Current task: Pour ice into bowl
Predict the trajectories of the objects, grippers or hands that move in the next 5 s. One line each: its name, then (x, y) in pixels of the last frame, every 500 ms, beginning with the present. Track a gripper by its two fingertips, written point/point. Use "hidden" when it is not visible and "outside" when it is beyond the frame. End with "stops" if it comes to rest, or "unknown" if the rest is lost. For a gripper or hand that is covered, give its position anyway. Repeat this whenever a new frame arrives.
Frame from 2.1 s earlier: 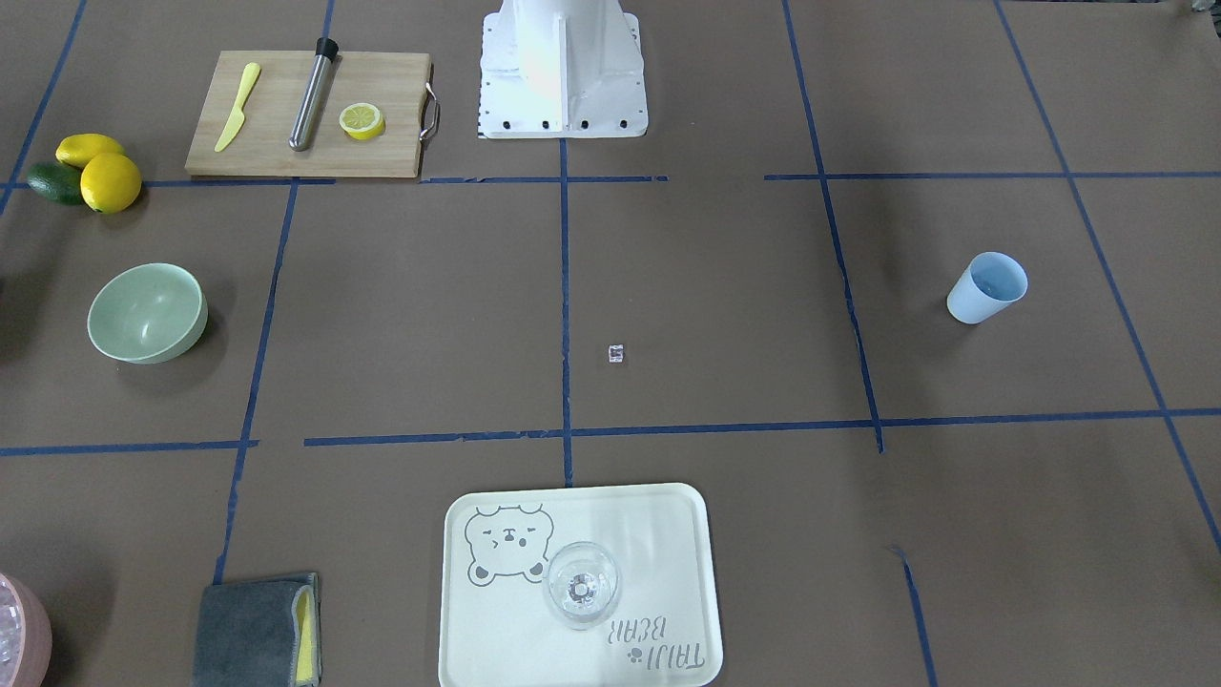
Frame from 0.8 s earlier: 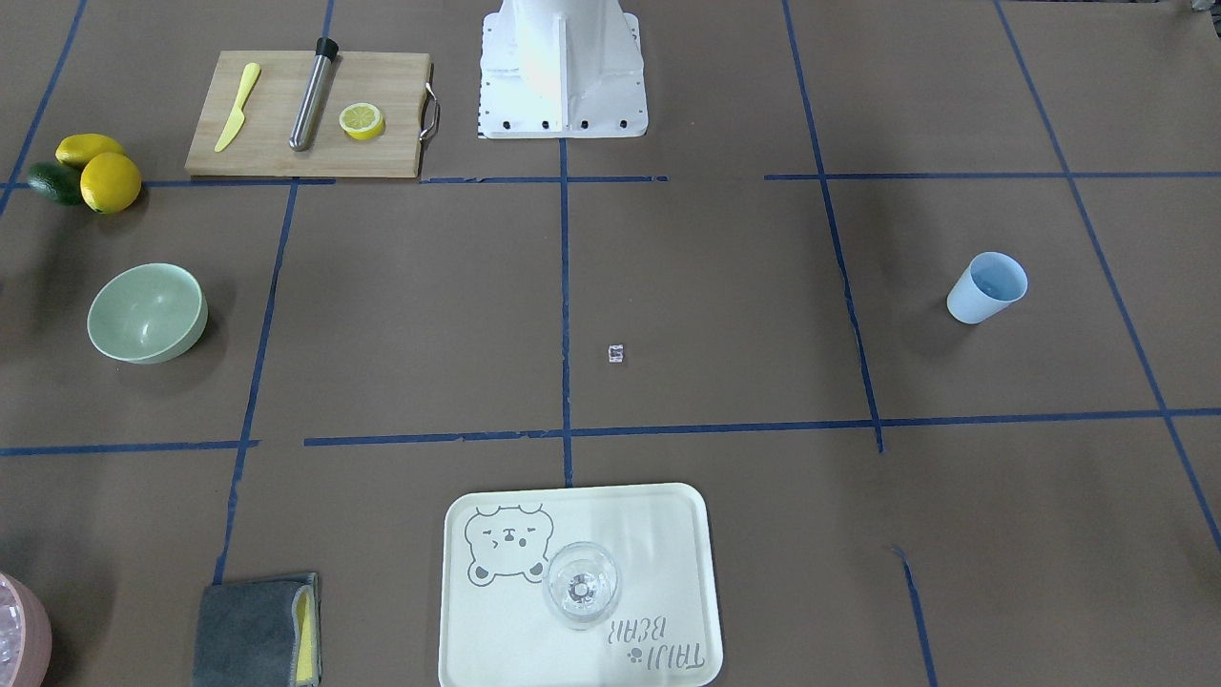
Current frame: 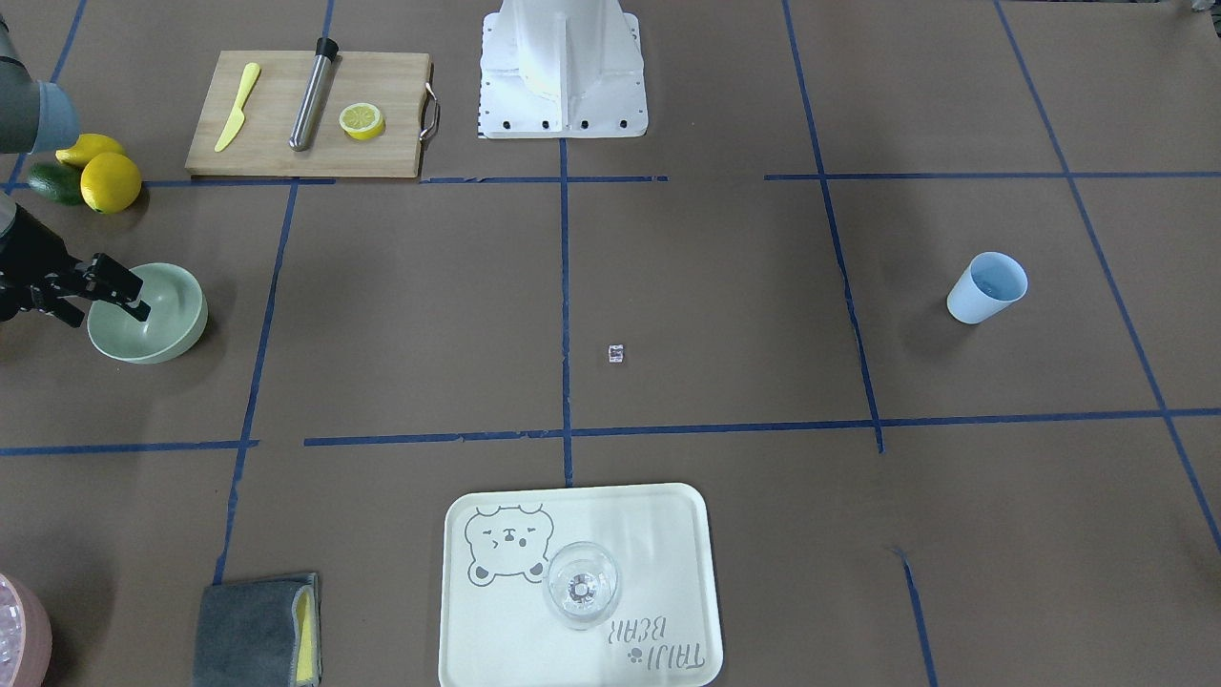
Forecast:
green bowl: (147, 313) (170, 296) (192, 279) (215, 262) (378, 233) (547, 204) (672, 201) (723, 229) (726, 260) (730, 290) (726, 299)
robot's left gripper: outside outside (1213, 247)/(1152, 238) (1100, 222)/(1038, 213) (1024, 207)/(968, 205) (1022, 211)/(967, 213) (1024, 231)/(969, 234) (1008, 250)/(953, 253) (1005, 258)/(949, 261) (996, 266)/(941, 270) (985, 277)/(930, 281)
robot's right gripper: (146, 318)/(84, 324) (140, 304)/(91, 307) (133, 299)/(130, 300) (180, 268)/(177, 268) (334, 217)/(331, 217) (514, 180)/(510, 180) (627, 189)/(624, 189) (677, 221)/(674, 220) (680, 257)/(677, 256) (682, 281)/(679, 280) (703, 295)/(661, 287)

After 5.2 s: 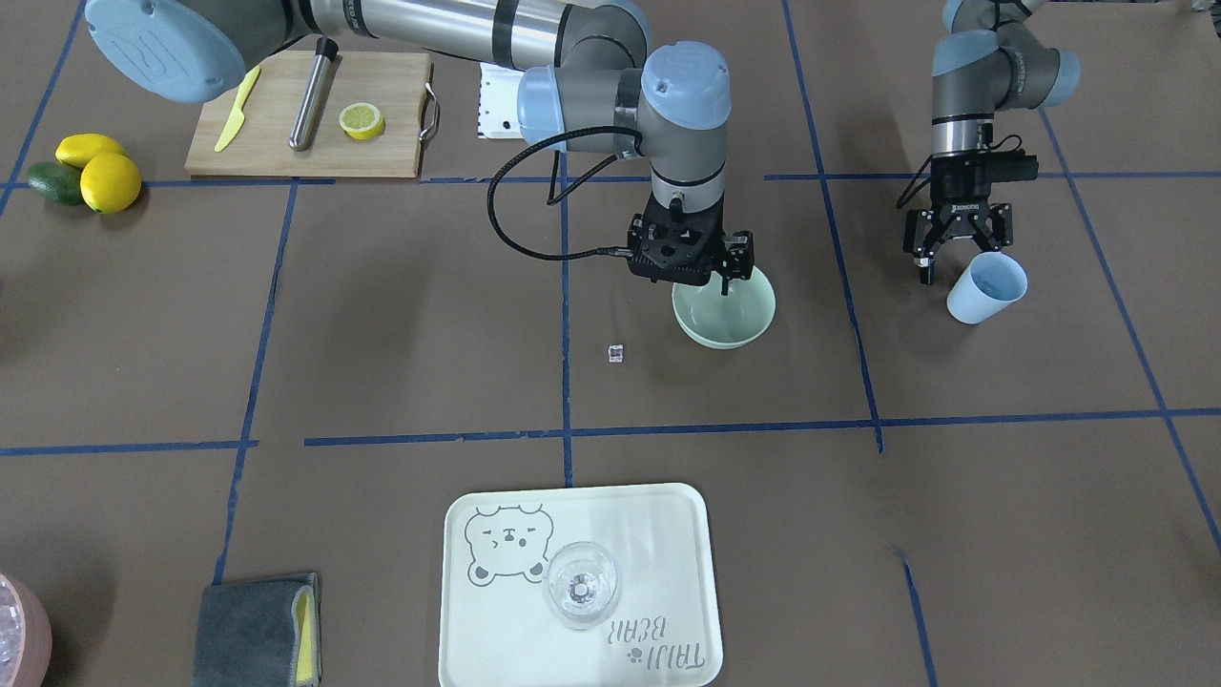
light blue cup: (986, 288) (986, 288) (986, 288) (989, 287) (991, 285) (977, 281) (951, 276) (924, 272) (888, 283) (855, 283) (823, 279)
robot's left gripper: (984, 280)/(929, 285) (998, 282)/(942, 288) (1002, 289)/(945, 296) (1010, 298)/(957, 306) (1001, 308)/(958, 313) (1003, 298)/(952, 299) (982, 294)/(924, 295) (957, 292)/(899, 295) (927, 300)/(872, 305) (885, 305)/(836, 312) (838, 294)/(800, 303)
robot's right gripper: (720, 291)/(659, 280) (727, 288)/(662, 277) (729, 284)/(664, 273) (729, 279)/(663, 268) (709, 268)/(643, 257) (619, 260)/(554, 250) (528, 253)/(462, 248) (490, 260)/(423, 257) (484, 263)/(416, 261) stops

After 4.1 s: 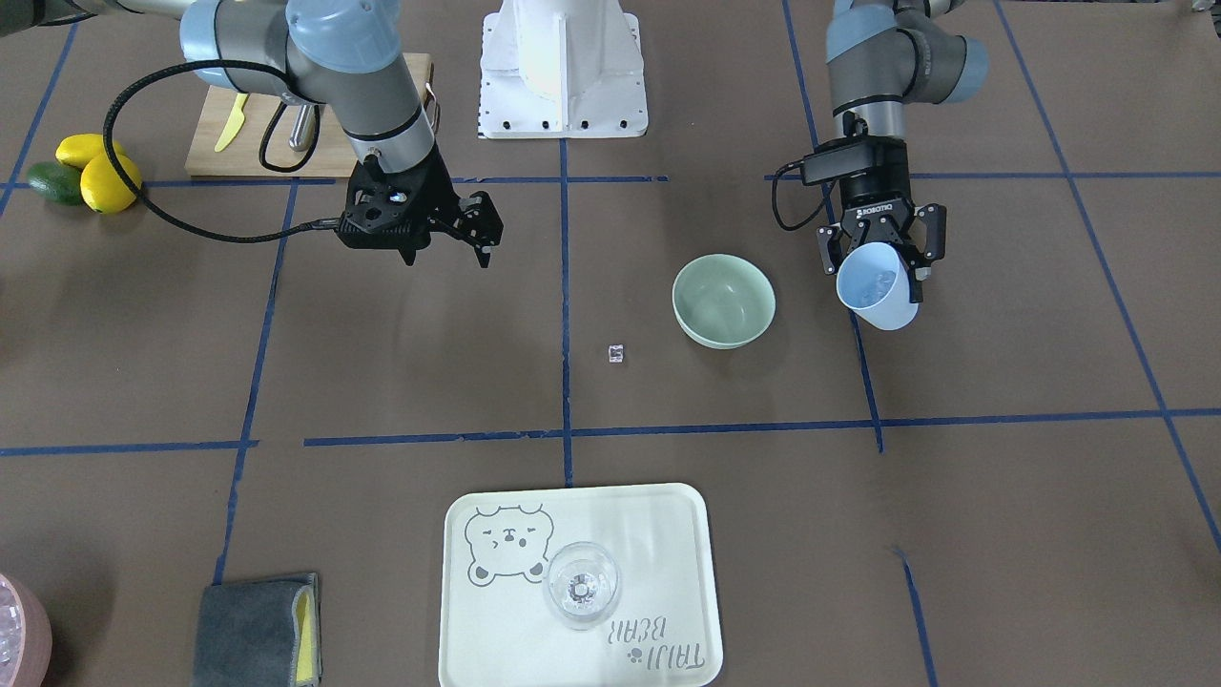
light blue cup: (878, 286) (846, 282) (814, 277) (782, 273) (792, 265) (803, 258) (802, 256) (801, 254) (799, 252) (813, 250) (842, 251)
clear ice cubes: (878, 288) hidden hidden hidden hidden (765, 279) (748, 290) (732, 300) (716, 311) stops
robot's left gripper: (914, 303)/(861, 309) (873, 303)/(826, 311) (825, 291)/(792, 300) (809, 280)/(787, 289) (827, 271)/(814, 278) (826, 259)/(820, 264) (828, 256)/(824, 261) (824, 255)/(820, 260) (824, 252)/(813, 261) (843, 249)/(823, 264) (867, 239)/(834, 259)

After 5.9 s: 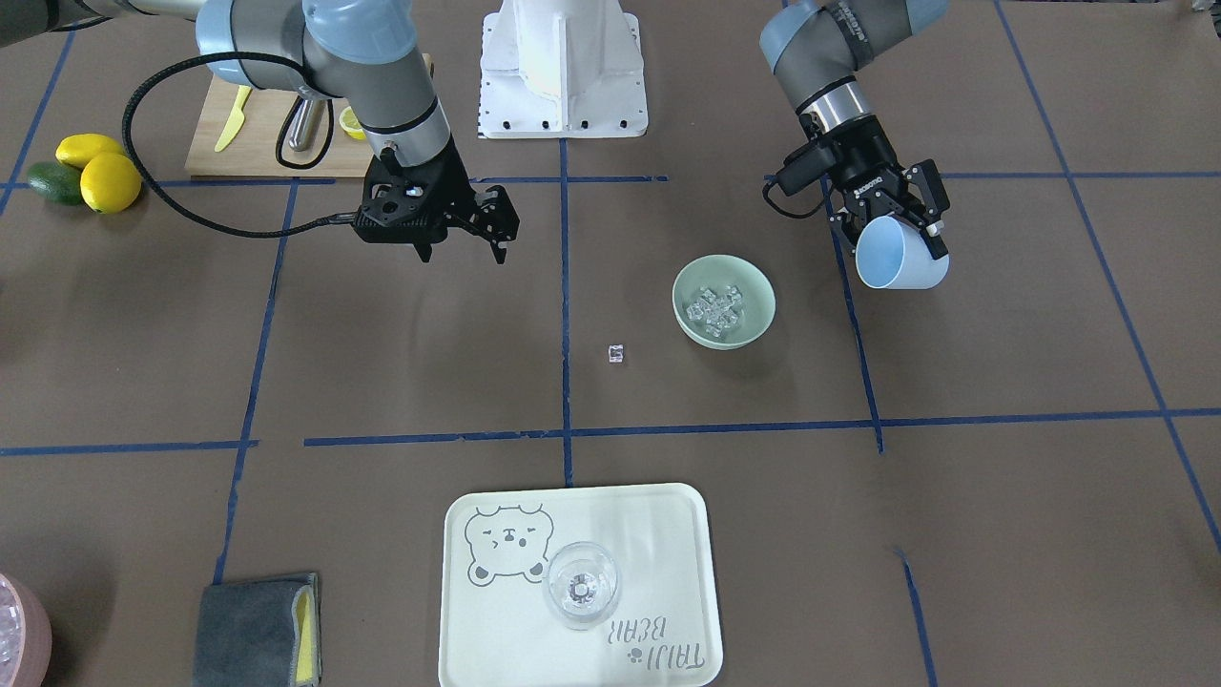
light blue cup: (900, 254) (957, 257) (995, 261) (1000, 265) (1004, 269) (1005, 276) (1003, 286) (1002, 295) stops
robot's left gripper: (941, 258)/(897, 277) (1006, 261)/(957, 278) (1037, 274)/(982, 285) (1037, 271)/(982, 273) (1023, 285)/(973, 283) (1019, 299)/(972, 297) (1022, 312)/(975, 312) (1013, 317)/(966, 315) (1025, 316)/(964, 313) (1028, 313)/(964, 309) (1040, 299)/(975, 294)
robot's right gripper: (499, 259)/(431, 259) (501, 259)/(432, 258) (501, 259)/(433, 258) (502, 258)/(433, 258) (502, 259)/(434, 258) (509, 256)/(441, 255) (512, 254)/(444, 254) (512, 254)/(444, 254) (513, 253)/(445, 253) (519, 249)/(450, 250) (533, 245)/(466, 245)

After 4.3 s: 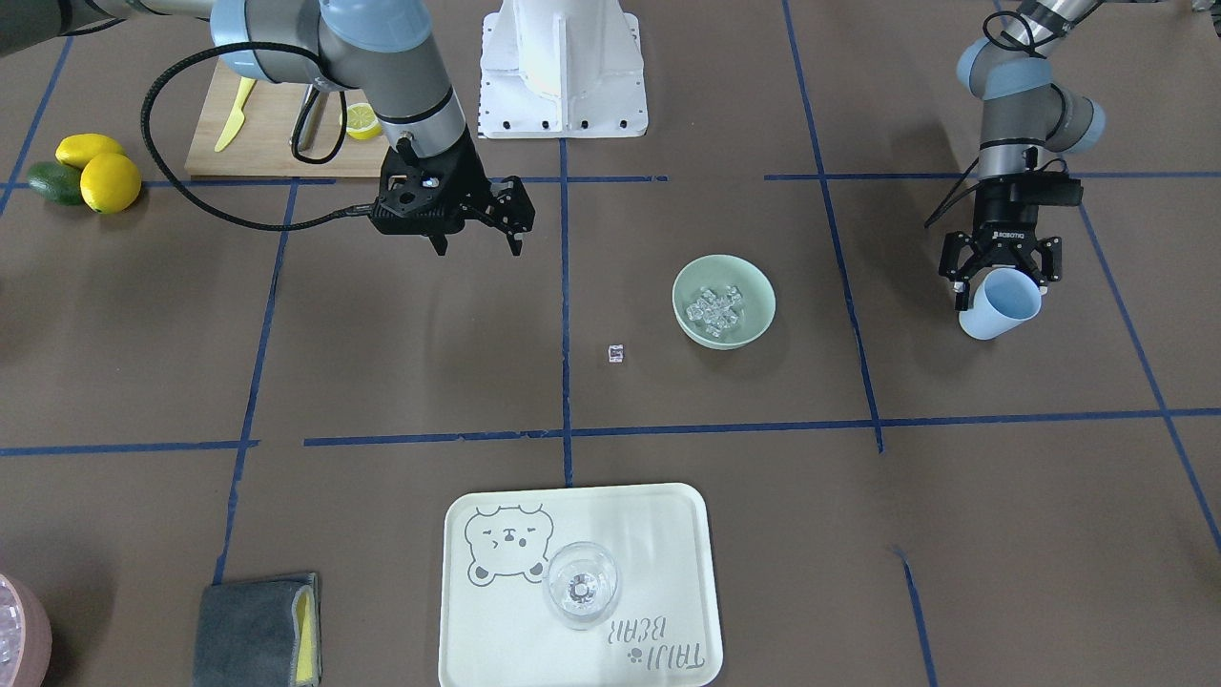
green bowl: (723, 302) (723, 302) (723, 302) (723, 302) (723, 302) (723, 302) (723, 302) (724, 302) (692, 295) (631, 284) (566, 273)
clear ice cubes: (715, 311) (715, 311) (715, 311) (715, 311) (715, 311) (715, 311) (715, 311) (715, 311) (684, 305) (628, 294) (567, 284)
robot's left gripper: (1027, 315)/(963, 311) (1036, 303)/(971, 299) (1038, 291)/(974, 285) (1031, 272)/(966, 262) (1067, 273)/(996, 262) (1166, 289)/(1081, 280) (1213, 304)/(1120, 300) outside/(1144, 308) outside/(1163, 297) outside/(1161, 299) outside/(1192, 294)
robot's right gripper: (515, 252)/(447, 252) (527, 246)/(459, 246) (538, 244)/(471, 244) (565, 245)/(499, 246) (626, 261)/(560, 261) (681, 297)/(615, 298) (699, 309)/(636, 309) (685, 311)/(652, 312) (691, 302)/(688, 302) (677, 295)/(673, 296) (513, 281)/(509, 281)

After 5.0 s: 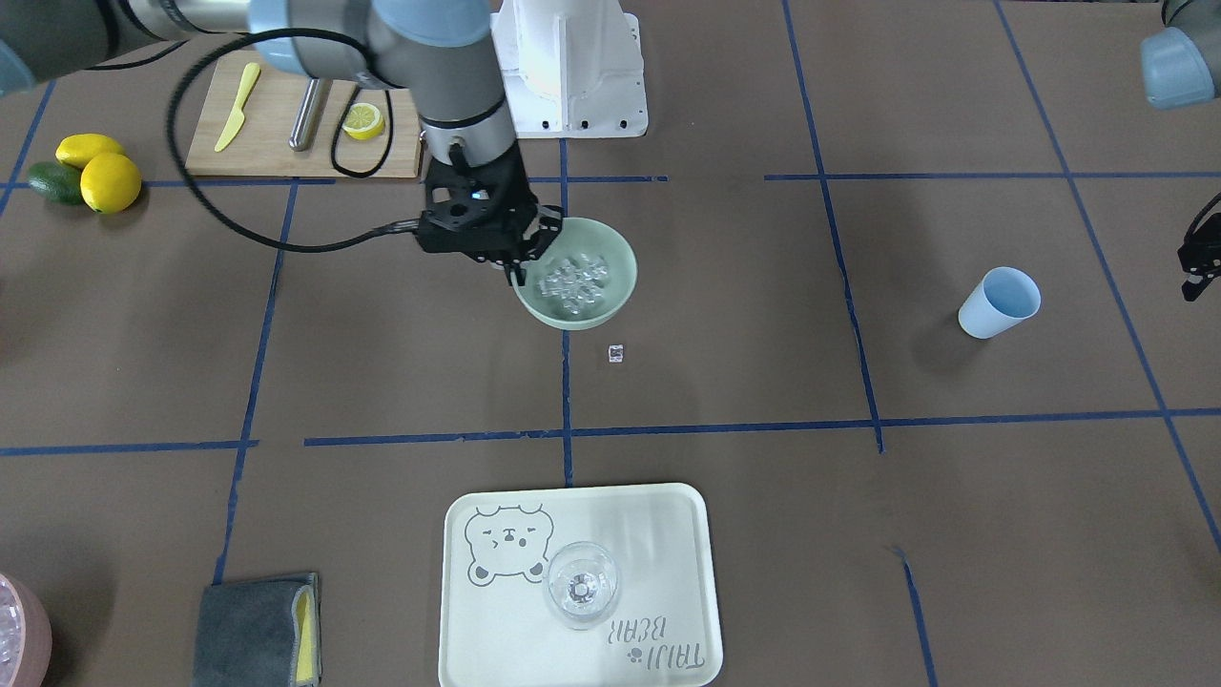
green bowl: (574, 273) (434, 275) (295, 278) (204, 283) (159, 291) (114, 299) (103, 302) stops
clear ice cubes: (574, 284) (443, 286) (312, 287) (225, 292) (181, 299) (137, 306) (124, 307) stops
robot's left gripper: outside/(1191, 295) outside outside outside outside outside outside outside outside outside outside
robot's right gripper: (523, 281)/(520, 282) (358, 284)/(355, 285) (224, 289)/(221, 289) (157, 296)/(153, 296) (87, 298)/(83, 298) (75, 300)/(50, 299) (27, 299)/outside outside outside outside outside

